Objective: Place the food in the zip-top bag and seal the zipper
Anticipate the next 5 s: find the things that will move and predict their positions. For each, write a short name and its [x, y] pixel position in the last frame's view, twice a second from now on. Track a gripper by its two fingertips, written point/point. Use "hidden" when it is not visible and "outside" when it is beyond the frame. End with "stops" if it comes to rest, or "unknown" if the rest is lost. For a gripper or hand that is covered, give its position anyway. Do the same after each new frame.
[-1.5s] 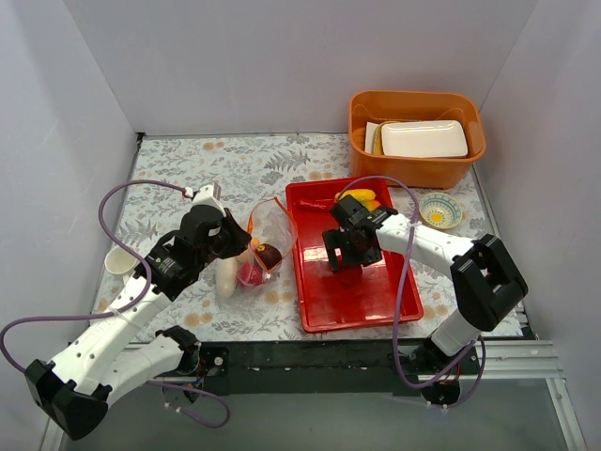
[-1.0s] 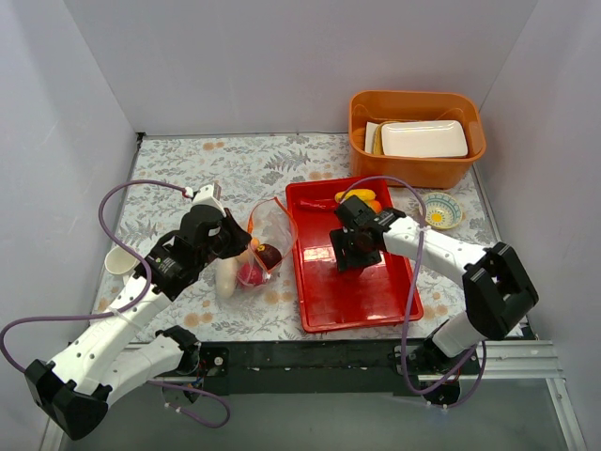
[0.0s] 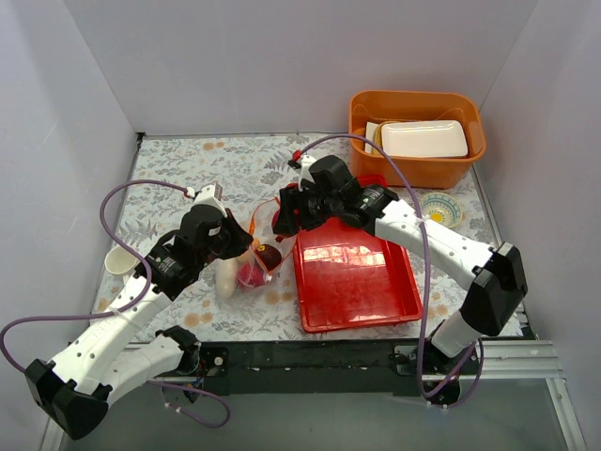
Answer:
red pomegranate: [285, 224] [275, 231] [265, 238] stops
green and orange mango: hidden hidden hidden hidden [361, 211] [360, 212] [352, 214] [348, 216] [352, 238] [355, 250] [353, 248]
robot's right gripper: [275, 229]/[292, 222] [260, 226]/[283, 215] [306, 213]/[337, 205] [335, 226]/[365, 220] [346, 221]/[373, 217] [346, 211]/[372, 209] [342, 219]/[364, 217] [341, 196]/[366, 195] [342, 228]/[365, 226] [341, 222]/[364, 218] [346, 247]/[368, 239]

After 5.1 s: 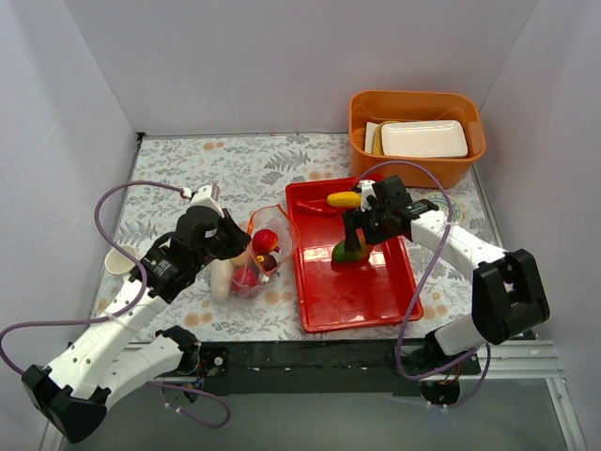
green and orange mango: [352, 249] [348, 247] [344, 244] [344, 244] [344, 246] [342, 247] [344, 248] [340, 243] [322, 231] [286, 240] [272, 235]
robot's right gripper: [346, 248]/[368, 239] [347, 255]/[369, 247] [344, 249]/[367, 241] [340, 236]/[366, 240] [338, 236]/[356, 238] [331, 240]/[353, 240] [331, 247]/[350, 246] [335, 246]/[354, 244] [306, 229]/[323, 225] [273, 243]/[289, 238] [257, 239]/[273, 233]

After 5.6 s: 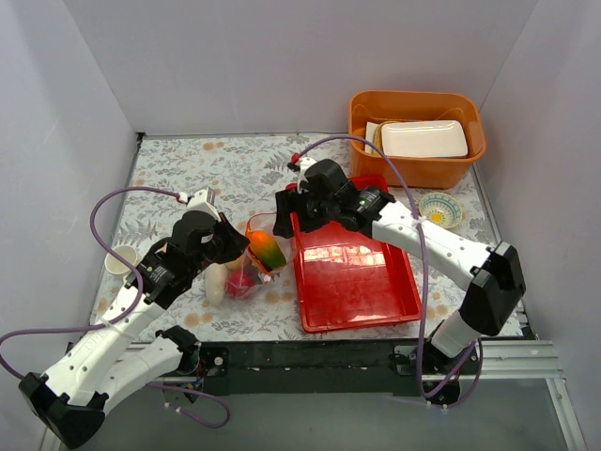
clear zip-top bag with orange zipper: [250, 258] [248, 255] [245, 250] [242, 246] [239, 252] [236, 259] stops
red pomegranate: hidden hidden [252, 232] [250, 229] [246, 236] [243, 243] stops
green and orange mango: [266, 250] [262, 249] [256, 247] [240, 248] [231, 258] [221, 267] stops
dark purple mangosteen: [263, 265] [262, 263] [260, 259] [254, 255] [248, 260] [242, 264] stops
pinkish-red round fruit: [239, 283] [240, 282] [242, 280] [239, 277] [232, 283] [224, 288] stops
white radish: [215, 284] [216, 282] [218, 278] [215, 275] [208, 279] [201, 284] stops
robot's left gripper: [246, 239]/[248, 239] [246, 240]/[247, 239] [238, 235]/[239, 234] [204, 222]/[206, 222] [210, 230]/[211, 229] [225, 237]/[227, 237] [233, 237]/[234, 236] stops
robot's right gripper: [275, 231]/[298, 222] [294, 248]/[304, 246] [285, 241]/[285, 241] [244, 221]/[245, 221] [259, 241]/[260, 241] [270, 248]/[286, 241] [324, 199]/[348, 197] [324, 211]/[343, 206] [315, 211]/[332, 203] [320, 225]/[334, 220] [325, 232]/[334, 228]

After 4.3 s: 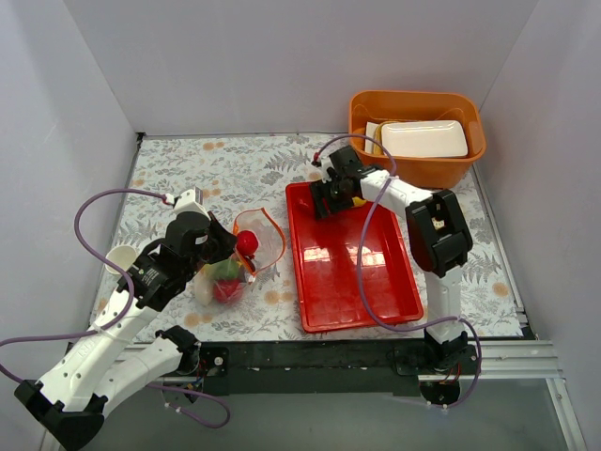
red chili pepper: [319, 210] [319, 211] [318, 212] [318, 213] [317, 213] [317, 215] [316, 217] [318, 233] [319, 247] stops
robot's right gripper: [316, 219]/[331, 212] [324, 232]/[336, 227] [322, 227]/[337, 222] [316, 211]/[332, 205] [319, 222]/[331, 217] [319, 230]/[328, 225] [322, 227]/[323, 226] [328, 244]/[330, 243] [328, 259]/[333, 256] [319, 258]/[333, 251] [312, 253]/[324, 246]

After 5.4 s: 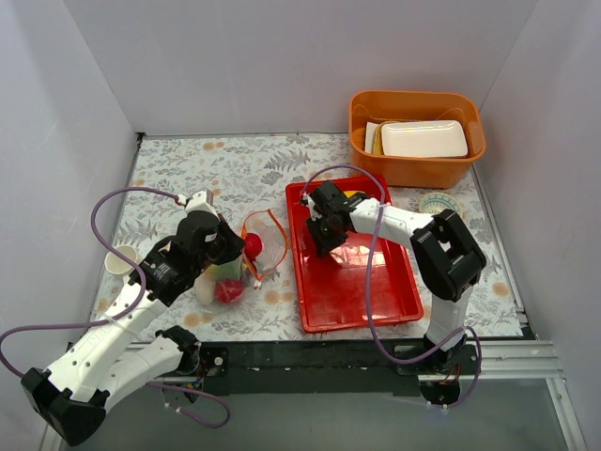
red chili pepper: [318, 247] [303, 240] [287, 239] [269, 242] [257, 244] [258, 250] [260, 257] stops
robot's right gripper: [320, 254]/[325, 251] [313, 241]/[318, 239] [278, 254]/[283, 251] [259, 245]/[264, 243] [256, 254]/[262, 250] [245, 249]/[257, 243] [271, 245]/[279, 240] [279, 257]/[285, 253] [277, 261]/[283, 257] [274, 257]/[278, 255] [273, 260]/[278, 256]

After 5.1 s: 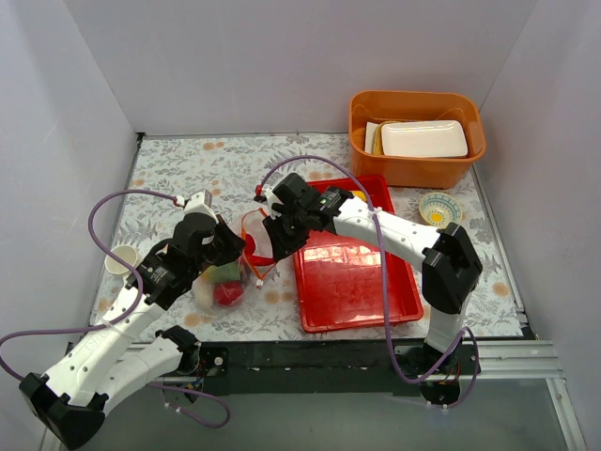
yellow corn cob: [348, 198] [348, 198] [348, 198] [348, 198] [348, 198] hidden [347, 199] [346, 200] [342, 212] [341, 227] [339, 232]
robot's right gripper: [275, 259]/[277, 257] [276, 255]/[276, 255] [260, 245]/[260, 245] [256, 255]/[260, 252] [265, 253]/[280, 242] [315, 220]/[336, 215] [345, 198]/[367, 203] [346, 186]/[366, 195] [343, 194]/[362, 199] [338, 218]/[356, 220] [332, 226]/[352, 225]

